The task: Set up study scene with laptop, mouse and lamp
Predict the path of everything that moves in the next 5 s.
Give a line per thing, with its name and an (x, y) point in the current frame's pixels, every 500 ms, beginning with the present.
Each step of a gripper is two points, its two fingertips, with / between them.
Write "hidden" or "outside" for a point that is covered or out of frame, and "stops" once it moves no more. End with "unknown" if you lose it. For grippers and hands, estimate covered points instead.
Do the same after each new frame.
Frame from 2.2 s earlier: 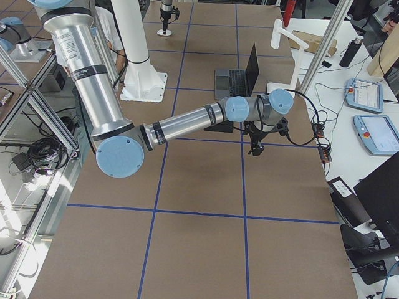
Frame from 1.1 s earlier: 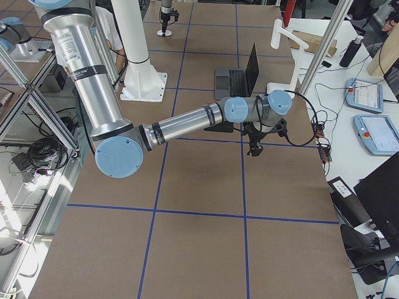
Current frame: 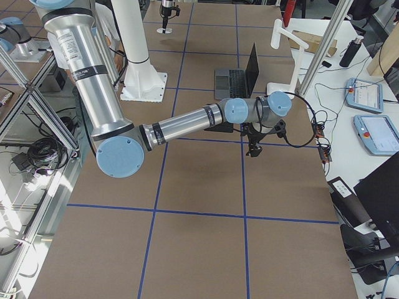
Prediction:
white computer mouse: (165, 31) (165, 36) (169, 41) (176, 46) (183, 53) (190, 63) (199, 76) (210, 91) (220, 103) (224, 109) (221, 111)
robot's left gripper: (159, 26)/(158, 29) (159, 30)/(158, 32) (164, 38)/(163, 39) (170, 43)/(170, 44) (179, 48)/(178, 50) (186, 59)/(185, 62) (194, 71)/(194, 75) (206, 87)/(207, 92) (218, 99)/(219, 105) (221, 103)/(222, 110) (218, 105)/(219, 112)

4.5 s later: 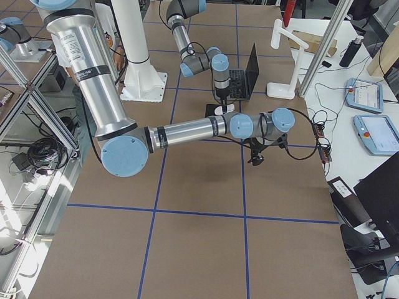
white computer mouse: (224, 109) (221, 111) (218, 112) stops
robot's left gripper: (221, 103)/(222, 110) (218, 105)/(219, 111) (214, 107)/(215, 113) (213, 107)/(214, 114) (213, 106)/(214, 114) (215, 100)/(216, 109) (212, 69)/(212, 76) (213, 34)/(210, 40) (215, 1)/(211, 7) outside outside
robot's right gripper: (244, 144)/(249, 162) (244, 143)/(249, 161) (244, 143)/(249, 161) (245, 143)/(249, 161) (244, 143)/(249, 161) (245, 143)/(250, 161) (245, 143)/(250, 161) (247, 150)/(253, 168) (248, 156)/(254, 174) (251, 166)/(257, 185) (238, 171)/(243, 191)

